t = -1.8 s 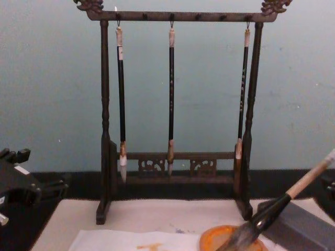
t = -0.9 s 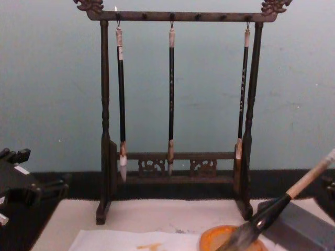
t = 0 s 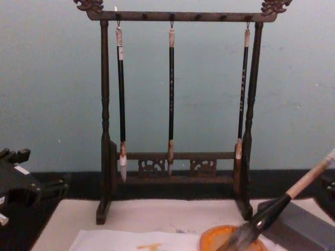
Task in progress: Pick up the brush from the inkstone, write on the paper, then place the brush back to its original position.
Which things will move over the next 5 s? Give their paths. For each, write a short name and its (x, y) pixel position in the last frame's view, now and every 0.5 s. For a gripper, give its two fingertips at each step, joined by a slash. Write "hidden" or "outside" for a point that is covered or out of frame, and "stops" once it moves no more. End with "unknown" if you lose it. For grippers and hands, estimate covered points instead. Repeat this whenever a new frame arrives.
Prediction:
large calligraphy brush: (272, 211) (272, 211) (272, 211) (272, 211) (272, 211) (272, 211) (272, 211) (273, 211) (273, 205) (271, 192) (267, 176)
robot's right gripper: (324, 177)/outside (329, 162)/outside (333, 154)/outside (322, 143)/outside (314, 141)/(333, 171) (315, 144)/(331, 169) (321, 151)/(328, 162) (323, 154)/(327, 160) (325, 151)/(328, 157) (326, 132)/(329, 138) (322, 119)/(324, 126)

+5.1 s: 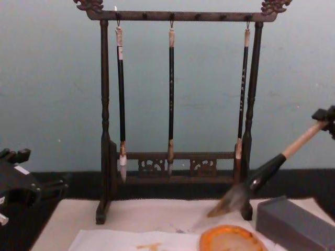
large calligraphy brush: (266, 173) (224, 148) (185, 145) (158, 162) (160, 170) (168, 176) (176, 182) (177, 182) (176, 180) (176, 179) (178, 183)
robot's right gripper: (319, 114)/(322, 120) (266, 72)/(271, 76) (201, 66)/(207, 67) (165, 72)/(172, 72) (155, 98)/(162, 96) (161, 108)/(167, 106) (178, 104)/(185, 103) (188, 99)/(195, 97) (184, 89)/(191, 87) (180, 95)/(187, 93) (181, 100)/(188, 99)

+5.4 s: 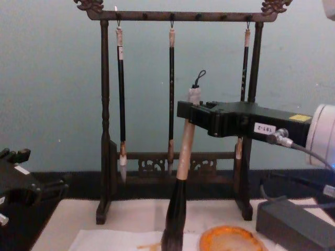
large calligraphy brush: (180, 188) (191, 195) (196, 195) (200, 191) (202, 184) (191, 164) (191, 155) (218, 149) (245, 151) (259, 170) (268, 196)
robot's right gripper: (183, 105)/(190, 103) (196, 110)/(202, 108) (200, 108)/(206, 106) (207, 108)/(213, 106) (209, 96)/(216, 95) (201, 74)/(208, 74) (200, 69)/(207, 69) (241, 63)/(247, 65) (291, 75)/(295, 80) (311, 104)/(314, 111) (323, 140)/(326, 146)

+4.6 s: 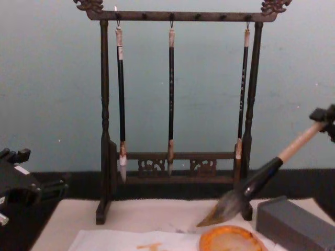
large calligraphy brush: (262, 176) (271, 203) (270, 206) (269, 209) stops
robot's right gripper: (318, 115)/(321, 122) (325, 147)/(328, 154) (322, 156)/(325, 162) (318, 161)/(321, 168) (317, 162)/(320, 169) (313, 155)/(321, 174) (310, 148)/(325, 181) (317, 148)/(332, 183) (332, 152)/outside (300, 172)/outside (303, 188)/outside

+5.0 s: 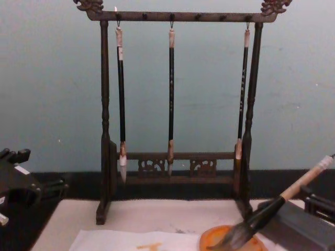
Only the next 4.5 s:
robot's right gripper: (303, 188)/outside (319, 198)/outside stops

